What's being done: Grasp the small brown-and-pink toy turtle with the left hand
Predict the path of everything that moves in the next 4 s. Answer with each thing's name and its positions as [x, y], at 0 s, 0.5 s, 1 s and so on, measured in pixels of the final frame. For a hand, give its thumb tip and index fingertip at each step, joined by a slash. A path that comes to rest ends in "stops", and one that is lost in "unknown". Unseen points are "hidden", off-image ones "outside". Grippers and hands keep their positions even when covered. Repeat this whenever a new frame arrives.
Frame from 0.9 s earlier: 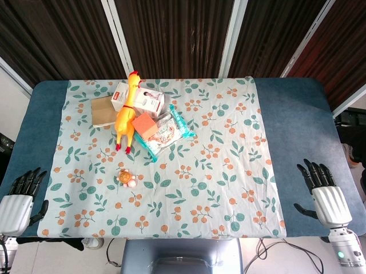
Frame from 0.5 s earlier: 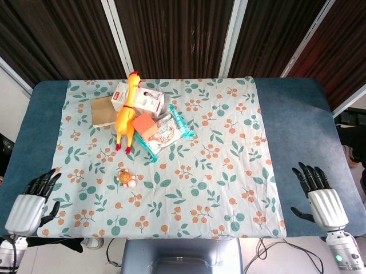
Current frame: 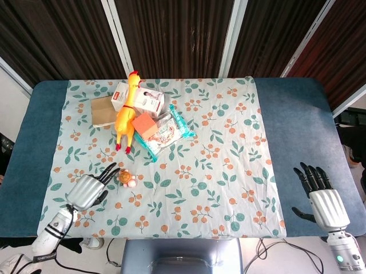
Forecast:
left hand: [107, 191]/[120, 169] [117, 188]/[131, 169] [122, 186]/[131, 173] [125, 184]/[132, 175] stops

